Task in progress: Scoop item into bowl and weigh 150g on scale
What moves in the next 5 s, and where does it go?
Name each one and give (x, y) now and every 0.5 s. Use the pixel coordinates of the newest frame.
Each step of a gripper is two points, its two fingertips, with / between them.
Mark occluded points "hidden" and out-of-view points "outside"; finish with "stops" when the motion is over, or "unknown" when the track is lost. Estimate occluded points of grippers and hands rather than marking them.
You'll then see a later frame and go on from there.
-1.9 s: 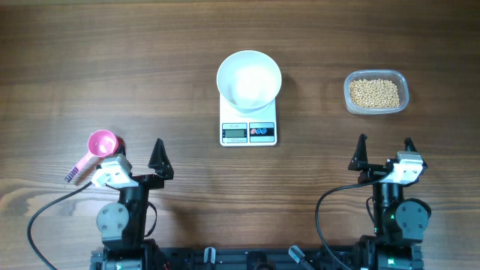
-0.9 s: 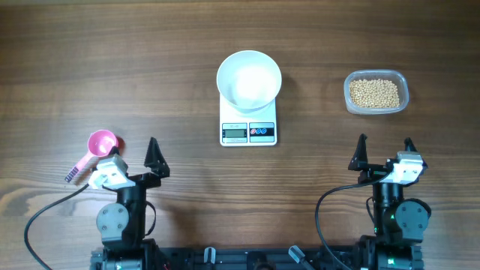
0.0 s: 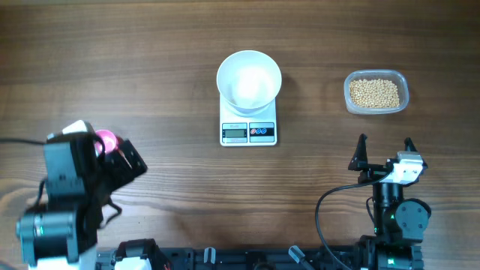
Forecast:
pink measuring scoop: (96, 151) (96, 151) (96, 151) (96, 151) (100, 151) (113, 148) (153, 126) (171, 118) stops
robot's left gripper: (92, 170)/(134, 149) (80, 135)/(121, 113) (95, 141)/(118, 118) (106, 144)/(122, 127) (114, 138)/(120, 132) (120, 128)/(120, 128) (175, 95)/(175, 95) (179, 105)/(183, 102) (171, 114)/(191, 97) (142, 123)/(180, 117) (127, 134)/(165, 143)

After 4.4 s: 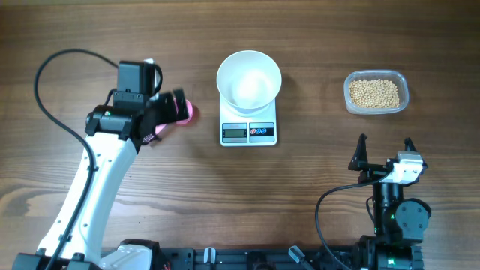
pink measuring scoop: (173, 118) (173, 118) (173, 118) (168, 115) (163, 112) (164, 107) (187, 89) (210, 71) (233, 63) (241, 65) (238, 65)
robot's left gripper: (147, 96)/(185, 88) (129, 134)/(168, 139) (136, 131)/(169, 142) (143, 123)/(169, 132) (152, 125)/(163, 129) (156, 125)/(160, 126) (173, 96)/(176, 95) (198, 72)/(200, 69) (247, 80)/(250, 77) (248, 81)/(250, 78) (253, 76)/(256, 73)
robot's right gripper: (362, 136)/(405, 139) (362, 136)/(406, 139) (362, 136)/(406, 139) (362, 136)/(406, 139) (362, 136)/(406, 139) (362, 136)/(406, 139) (362, 136)/(406, 139) (362, 136)/(406, 139) (362, 136)/(405, 139) (346, 135)/(348, 141) (286, 114)/(303, 107)

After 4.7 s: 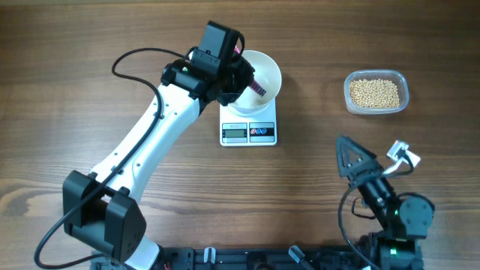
pink measuring scoop: (240, 66) (236, 64) (232, 61) (229, 60) (229, 60) (233, 59) (261, 56) (321, 55) (381, 54) stops
robot's left gripper: (248, 80)/(251, 77) (249, 74)/(251, 71) (245, 72)/(247, 68) (245, 72)/(247, 68) (245, 72)/(247, 68) (239, 86)/(254, 52) (202, 62)/(231, 34) (184, 69)/(218, 47) (231, 97)/(231, 97) (250, 127)/(250, 127) (255, 128)/(255, 128)
robot's right gripper: (337, 137)/(344, 138) (261, 96)/(277, 90) (249, 87)/(261, 82) (248, 78)/(258, 75) (250, 72)/(254, 71) (252, 73)/(252, 73) (292, 46)/(293, 46) (347, 62)/(348, 62) (384, 63)/(384, 63) (386, 59)/(387, 60) (386, 58)/(387, 58)

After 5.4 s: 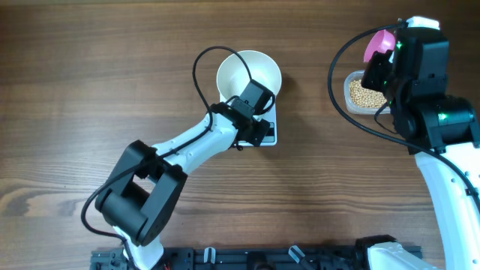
pink measuring scoop: (383, 52) (383, 51) (383, 50) (383, 49) (383, 45) (363, 16) (360, 3) (369, 17) (379, 36) (388, 52) (392, 56)
robot's left gripper: (256, 127)/(256, 127) (256, 128)/(256, 128) (257, 131)/(257, 131) (257, 117)/(257, 117) (226, 118)/(226, 118) (227, 117)/(227, 117) (211, 104)/(243, 125) stops
robot's right gripper: (386, 58)/(387, 58) (387, 58)/(387, 58) (387, 57)/(387, 57) (387, 57)/(387, 57) (387, 55)/(388, 55) (367, 20)/(368, 19) (363, 1)/(364, 1) (372, 13)/(372, 13) (399, 38)/(400, 38) (398, 53)/(399, 53) (400, 54)/(401, 54)

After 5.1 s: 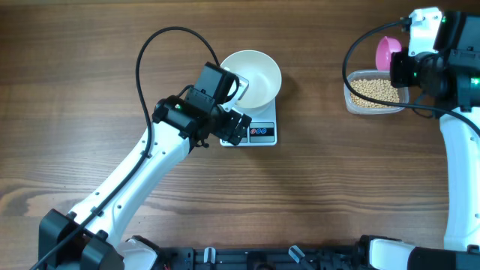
pink measuring scoop: (392, 57) (396, 63) (392, 83) (388, 87) (385, 91) stops
robot's right gripper: (402, 58)/(403, 58) (406, 61)/(407, 61) (401, 77)/(401, 77) (404, 81)/(405, 80) (379, 84)/(380, 84) (370, 80)/(370, 80) (377, 80)/(377, 80) (386, 81)/(387, 81) (387, 82)/(388, 82) (385, 84)/(386, 84) (394, 86)/(394, 86)

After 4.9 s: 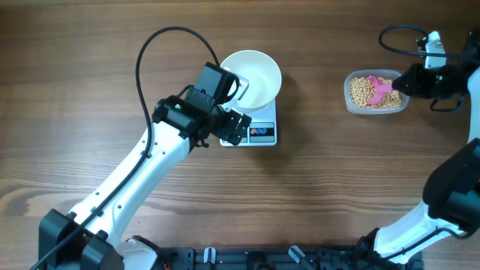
pink measuring scoop: (383, 89) (382, 89) (380, 89) (379, 89) (381, 90) (384, 88) (390, 86) (347, 65) (298, 56) (274, 59) (261, 58)
robot's right gripper: (394, 85)/(395, 85) (399, 86)/(400, 86) (394, 85)/(395, 85) (393, 83)/(394, 83) (400, 87)/(400, 88) (411, 86)/(412, 86) (418, 86)/(418, 86) (394, 74)/(394, 74) (327, 52)/(327, 52) (281, 52)/(282, 52) (282, 52)/(283, 52)

